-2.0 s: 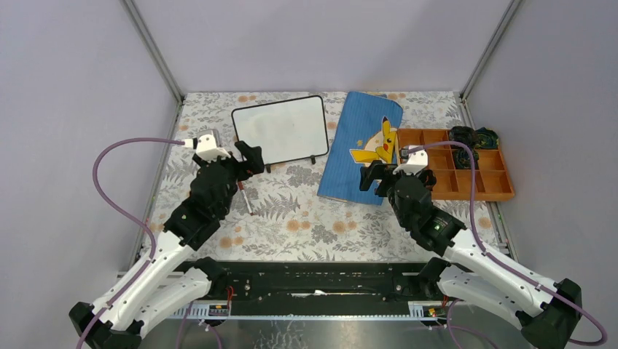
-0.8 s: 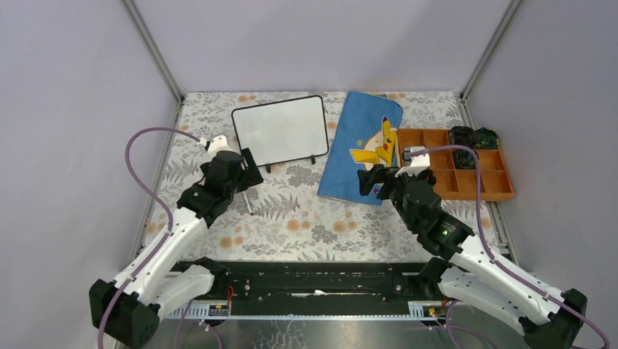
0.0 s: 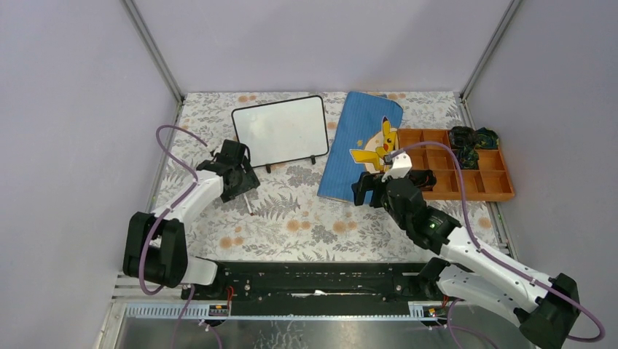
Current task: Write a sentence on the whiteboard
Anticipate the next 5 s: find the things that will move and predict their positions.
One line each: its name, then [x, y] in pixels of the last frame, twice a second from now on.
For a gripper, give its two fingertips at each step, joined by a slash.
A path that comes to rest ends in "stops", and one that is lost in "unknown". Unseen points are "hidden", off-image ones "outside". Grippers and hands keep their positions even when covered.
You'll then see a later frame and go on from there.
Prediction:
black-framed whiteboard: [280, 131] [280, 131] [280, 131] [280, 131] [280, 131] [280, 131] [280, 131] [282, 135] [283, 147] [281, 156] [285, 162]
robot's left gripper: [234, 195]/[253, 185] [228, 184]/[248, 174] [221, 180]/[242, 171] [221, 179]/[242, 169] [222, 179]/[243, 169] stops
robot's right gripper: [353, 185]/[379, 181] [323, 179]/[344, 175] [307, 167]/[322, 164] [307, 170]/[322, 166] [310, 165]/[322, 162] [309, 163]/[318, 161] [311, 161]/[316, 160] [314, 162]/[316, 162] [320, 176]/[322, 175] [313, 188]/[314, 187] [319, 197]/[321, 197]

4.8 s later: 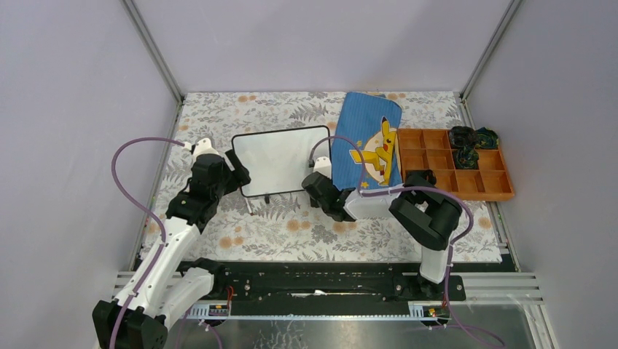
robot's left gripper: [226, 179]/[247, 170] [226, 179]/[248, 170] [227, 179]/[248, 170] [227, 179]/[249, 171] [228, 179]/[249, 171] [227, 179]/[248, 170] [227, 178]/[249, 169] [226, 187]/[248, 176] [232, 206]/[248, 195] [234, 204]/[246, 195] [231, 203]/[239, 197]
robot's right gripper: [314, 194]/[316, 193] [323, 197]/[324, 197] [328, 192]/[330, 191] [324, 188]/[326, 188] [325, 192]/[332, 190] [321, 197]/[341, 193] [316, 200]/[338, 191] [305, 216]/[326, 204] [322, 210]/[344, 199] [333, 205]/[355, 194] [334, 204]/[357, 194]

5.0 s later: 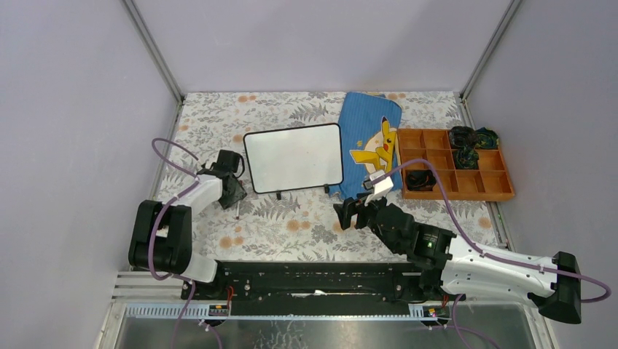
white marker: [238, 201] [237, 201] [235, 201] [235, 201] [235, 201] [235, 201] [234, 201] [230, 195] [241, 185] [265, 185] [269, 187]
red marker cap: hidden hidden hidden hidden hidden hidden hidden hidden [245, 158] [259, 163] [262, 164]
robot's left gripper: [231, 203]/[239, 197] [231, 201]/[241, 196] [232, 201]/[235, 200] [226, 203]/[236, 197] [224, 202]/[237, 196] [227, 198]/[237, 195] [230, 195]/[233, 194] [226, 191]/[226, 191] [239, 171]/[239, 171] [265, 172]/[265, 172] [269, 173]/[269, 173]
robot's right gripper: [334, 204]/[357, 194] [335, 206]/[358, 195] [335, 206]/[357, 196] [334, 207]/[357, 196] [336, 207]/[359, 196] [338, 208]/[361, 197] [342, 208]/[365, 197] [344, 209]/[367, 198] [333, 211]/[354, 198] [293, 214]/[310, 199] [268, 197]/[284, 187]

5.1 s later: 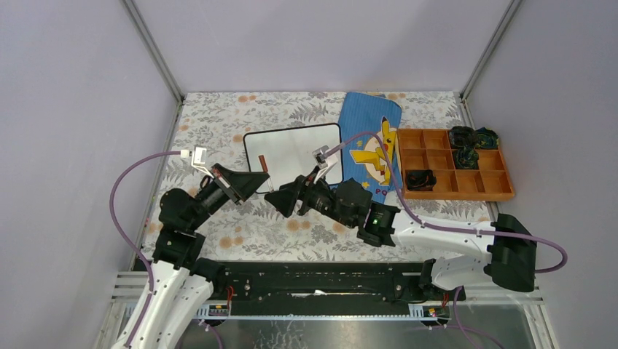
white marker: [269, 187] [270, 188] [282, 191] [289, 198] [289, 200] [288, 199] [285, 201] [283, 203] [296, 211] [327, 206] [377, 202]
red marker cap: [263, 164] [265, 166] [274, 170] [280, 178] [279, 178] [278, 178] [276, 180] [273, 182] [271, 175] [267, 166] hidden
robot's left gripper: [270, 174]/[270, 174] [271, 177]/[271, 177] [269, 173]/[275, 180] [283, 171]/[286, 174] [287, 174]/[289, 177] [286, 177]/[286, 177] [284, 179]/[284, 179] [282, 180]/[282, 180] [280, 175]/[280, 175] [273, 162]/[273, 162] [322, 222]/[322, 222]
robot's right gripper: [266, 196]/[280, 187] [265, 193]/[270, 190] [277, 196]/[277, 196] [283, 202]/[284, 202] [283, 203]/[284, 203] [283, 203]/[284, 202] [279, 205]/[287, 197] [274, 200]/[275, 199] [288, 209]/[288, 208] [318, 202]/[319, 202] [375, 198]/[376, 198]

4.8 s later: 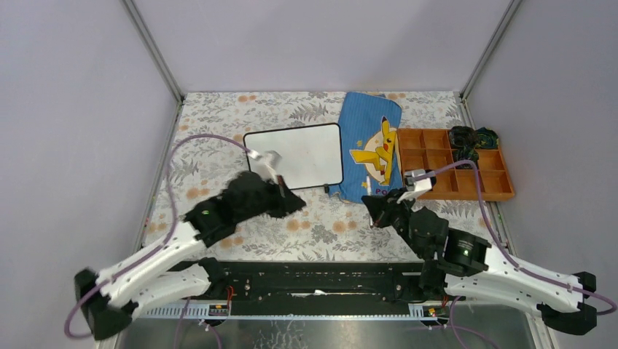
white marker: [370, 201] [390, 204] [392, 205] [392, 205] [392, 205] [387, 206] [380, 206] [366, 207] [335, 215] [317, 220] [317, 219]
robot's left gripper: [305, 204]/[305, 204] [337, 224]/[337, 224] [336, 228]/[336, 228] [335, 227]/[337, 227] [334, 226]/[338, 228] [333, 226]/[340, 228] [327, 215]/[345, 219] [290, 189]/[313, 190] [299, 195]/[311, 211] [309, 205]/[316, 220] [313, 207]/[316, 216]
robot's right gripper: [364, 196]/[365, 196] [386, 199]/[386, 199] [388, 200]/[388, 200] [388, 200]/[389, 200] [388, 200]/[388, 200] [388, 200]/[389, 200] [388, 200]/[388, 200] [360, 202]/[360, 202] [316, 217]/[317, 217] [305, 222]/[306, 221] [306, 222]/[306, 221]

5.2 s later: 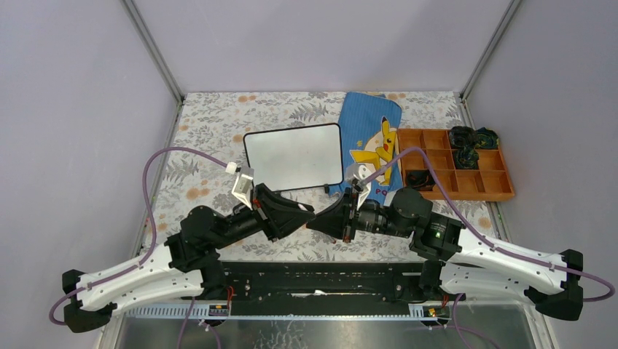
white marker: [317, 219] [317, 219] [317, 220] [316, 219] [309, 199] [306, 184] stops
robot's left gripper: [315, 210]/[316, 214] [315, 209]/[316, 214] [315, 209]/[316, 211] [314, 208]/[314, 208] [299, 186]/[299, 186] [292, 172]/[292, 172] [289, 169]/[289, 169] [294, 170]/[294, 170] stops
robot's right gripper: [307, 221]/[307, 221] [308, 223]/[308, 222] [310, 224]/[310, 223] [309, 228]/[311, 219] [311, 213]/[317, 195] [303, 192]/[309, 182] [302, 181]/[307, 176] stops

